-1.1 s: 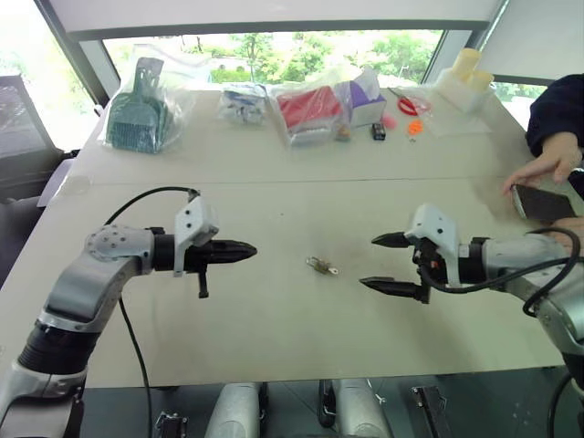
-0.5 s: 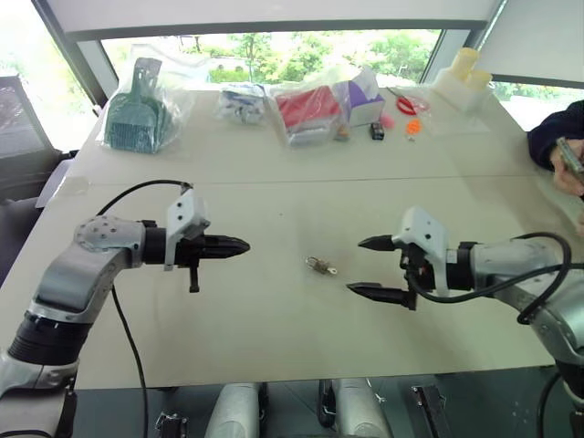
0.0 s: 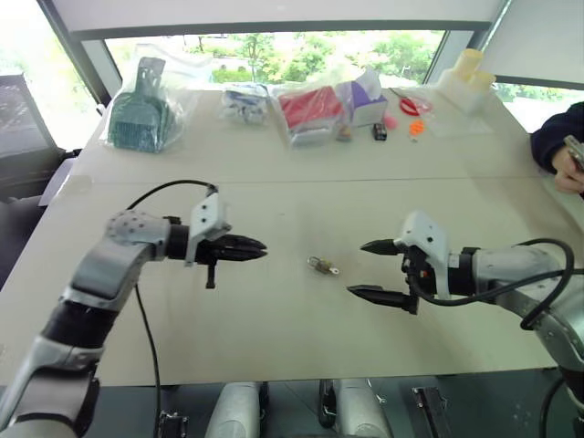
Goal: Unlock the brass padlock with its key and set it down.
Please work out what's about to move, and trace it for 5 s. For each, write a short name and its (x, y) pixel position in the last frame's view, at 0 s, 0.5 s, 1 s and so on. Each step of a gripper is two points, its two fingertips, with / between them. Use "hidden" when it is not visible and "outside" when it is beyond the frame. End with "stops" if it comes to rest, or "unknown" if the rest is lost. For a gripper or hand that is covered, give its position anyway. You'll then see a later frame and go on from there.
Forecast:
brass padlock: (320, 265) (324, 265) (323, 265) (324, 264) (309, 253) (302, 241) (294, 229) (289, 218) (291, 218) stops
small silver key: (333, 271) (337, 271) (337, 271) (338, 270) (322, 256) (315, 244) (308, 232) (304, 221) (306, 220) (308, 220) (307, 215)
left gripper: (266, 246)/(267, 254) (309, 235)/(299, 276) (331, 249)/(319, 286) (334, 249)/(325, 281) (316, 248)/(315, 260) (308, 236)/(308, 248) (301, 223)/(300, 236) (297, 214)/(297, 226) (299, 214)/(298, 226) (301, 214)/(299, 226) (299, 208)/(298, 221)
right gripper: (360, 248)/(346, 288) (370, 253)/(351, 292) (378, 259)/(356, 297) (379, 254)/(355, 293) (366, 228)/(342, 267) (341, 224)/(326, 252) (316, 219)/(310, 237) (302, 203)/(301, 227) (303, 210)/(302, 224) (304, 217)/(304, 222) (302, 213)/(302, 216)

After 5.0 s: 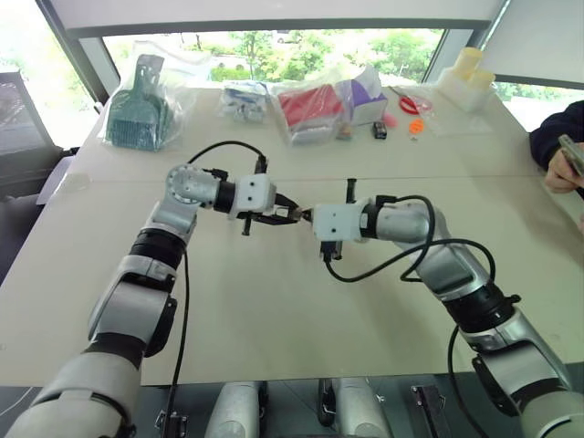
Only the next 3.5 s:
brass padlock: (292, 214) (287, 214) (286, 214) (283, 214) (280, 214) (282, 214) (284, 215) (293, 217)
left gripper: (299, 208)/(298, 221) (294, 210)/(293, 224) (290, 197)/(291, 216) (284, 182)/(285, 208) (277, 167)/(280, 200) (275, 202)/(275, 206) (273, 214)/(272, 217) (252, 208)/(251, 211)
right gripper: (302, 213)/(302, 216) (296, 197)/(297, 229) (291, 200)/(293, 225) (289, 204)/(291, 221) (287, 209)/(289, 217) (288, 208)/(291, 217) (289, 209)/(292, 218) (297, 214)/(299, 223)

